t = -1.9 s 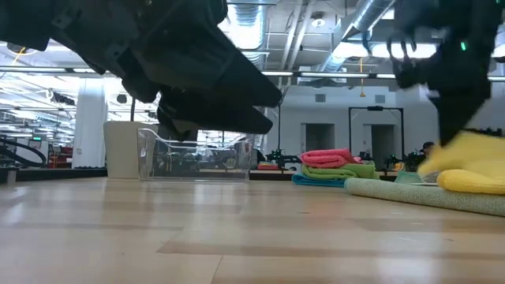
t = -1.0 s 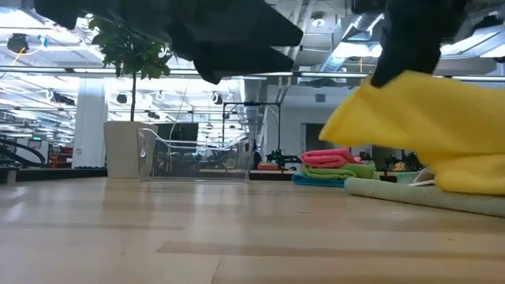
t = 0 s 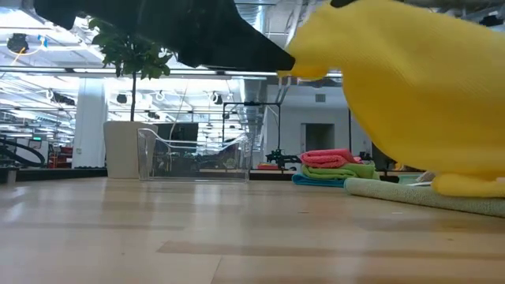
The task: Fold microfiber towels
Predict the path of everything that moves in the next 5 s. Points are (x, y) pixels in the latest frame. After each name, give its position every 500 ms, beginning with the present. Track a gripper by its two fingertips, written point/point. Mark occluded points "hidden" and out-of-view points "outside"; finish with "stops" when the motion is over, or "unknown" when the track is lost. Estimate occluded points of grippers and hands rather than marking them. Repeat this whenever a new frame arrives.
yellow microfiber towel: (422, 99) (384, 134) (346, 170) (308, 205) (310, 205) (312, 205) (325, 183) (335, 163) (331, 154) (329, 146) (316, 106)
robot's left gripper: (291, 69)/(293, 68) (230, 39)/(230, 39) (109, 175)/(109, 175) (95, 215)/(95, 215) (101, 210)/(101, 210) (109, 204)/(109, 204) (115, 199)/(109, 201) (139, 181)/(86, 206) (152, 135)/(100, 165) (160, 155)/(140, 174) (144, 61)/(144, 61)
robot's right gripper: (339, 6)/(338, 11) (356, 23)/(352, 37) (307, 111)/(300, 123) (285, 160)/(276, 173) (293, 185)/(285, 191) (293, 181)/(293, 181) (313, 74)/(313, 74) outside outside outside outside

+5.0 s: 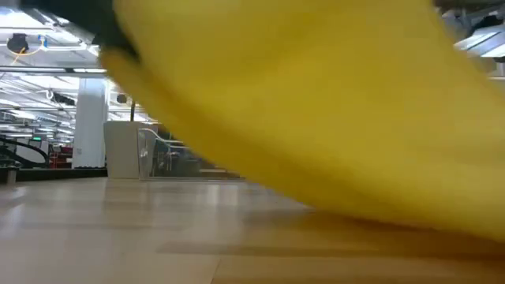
yellow microfiber towel: (316, 106) (245, 106) (211, 91) (198, 103) (184, 114) (200, 140) (211, 158) (211, 167) (207, 172) (202, 175) (194, 173)
robot's left gripper: (144, 61)/(144, 61) outside outside outside outside (137, 70)/(137, 70) (130, 120)/(130, 120) (141, 128)/(141, 128) (147, 140)/(147, 140) (158, 117)/(150, 134) (163, 101)/(155, 119)
robot's right gripper: outside outside outside outside outside (315, 76)/(315, 76) (313, 116)/(313, 116) (317, 123)/(317, 123) (314, 133)/(316, 132) (312, 138)/(318, 135) (317, 137)/(324, 133)

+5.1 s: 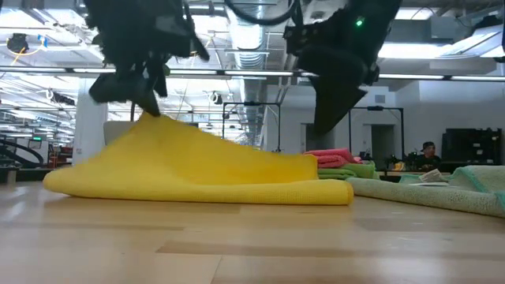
yellow microfiber towel: (193, 172) (199, 184) (200, 185) (200, 185) (213, 187) (225, 189) (226, 188) (229, 183) (224, 159) (226, 160) (238, 176)
robot's left gripper: (164, 96)/(156, 114) (172, 111)/(165, 122) (167, 121)/(158, 124) (143, 143)/(132, 146) (142, 144)/(131, 146) (144, 142)/(133, 142) (143, 142)/(131, 144) (143, 143)/(131, 144) (145, 141)/(134, 142) (145, 166)/(138, 175) (143, 187)/(133, 200)
robot's right gripper: (318, 136)/(325, 132) (298, 125)/(306, 124) (310, 119)/(312, 118) (313, 172)/(313, 172) (348, 215)/(345, 211) (347, 143)/(338, 146) (371, 222)/(355, 209) (359, 199)/(358, 199) (266, 109)/(266, 109) (267, 109)/(266, 110) (348, 97)/(337, 108)

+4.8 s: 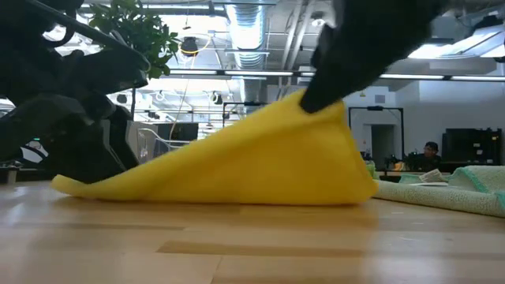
yellow microfiber towel: (245, 164) (225, 200) (227, 193) (229, 186) (228, 199) (232, 203) (235, 204) (234, 204) (232, 204) (224, 198) (232, 195)
robot's left gripper: (143, 187)/(133, 200) (141, 166)/(128, 174) (148, 153)/(141, 161) (132, 181)/(128, 192) (138, 178)/(135, 188) (146, 170)/(143, 179) (157, 146)/(152, 153) (162, 140)/(163, 141) (163, 179)/(163, 187) (183, 182)/(190, 190) (192, 188)/(200, 195)
robot's right gripper: (313, 107)/(309, 112) (267, 28)/(270, 49) (211, 253)/(219, 244) (248, 115)/(251, 115) (334, 191)/(337, 190) (345, 123)/(347, 124) (322, 199)/(325, 199) (301, 98)/(302, 100) outside (274, 264)/(275, 262) (406, 242)/(404, 239)

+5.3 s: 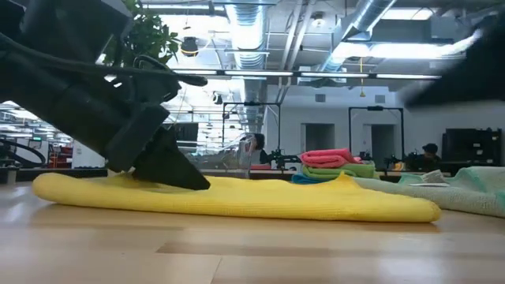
yellow microfiber towel: (237, 197) (237, 197) (270, 197) (276, 197) (276, 197) (270, 195) (256, 181) (272, 180) (280, 187) (280, 205) (268, 193)
robot's left gripper: (197, 185)/(206, 190) (203, 180)/(213, 182) (216, 140)/(225, 134) (200, 126)/(199, 118) (187, 140)/(185, 137) (172, 200)/(170, 202) (171, 202)/(170, 204) (143, 202)/(140, 205) (149, 176)/(146, 177) stops
robot's right gripper: (411, 106)/(410, 107) (389, 231)/(390, 231) (409, 88)/(408, 91) (436, 184)/(420, 174) (484, 240)/(464, 222) (447, 218)/(444, 216) (346, 124)/(344, 124) (413, 158)/(410, 157) (449, 150)/(428, 150) outside/(451, 184) (496, 253)/(481, 244)

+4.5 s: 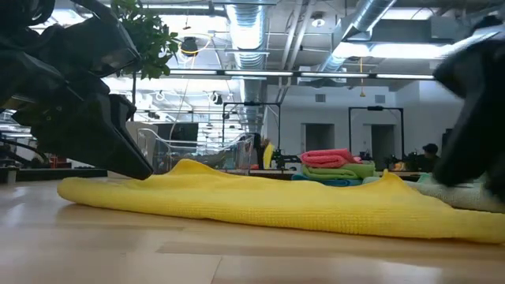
yellow microfiber towel: (280, 205) (268, 193) (256, 181) (221, 166) (170, 169) (138, 185) stops
robot's left gripper: (149, 176)/(146, 178) (147, 178)/(145, 180) (148, 178)/(145, 179) (150, 175)/(148, 177) (153, 172)/(151, 174) (154, 171)/(152, 173) (155, 166)/(153, 168) (151, 87)/(149, 87) (129, 31)/(126, 27) (98, 64)/(95, 61) (90, 54)/(85, 50)
robot's right gripper: outside/(451, 184) (496, 253)/(481, 244) (323, 127)/(322, 126) (209, 94)/(209, 95) (148, 98)/(149, 98) (95, 139)/(98, 139) (85, 133)/(103, 135) (111, 43)/(133, 65) (124, 66)/(137, 85) (114, 108)/(126, 115) (126, 82)/(132, 86)

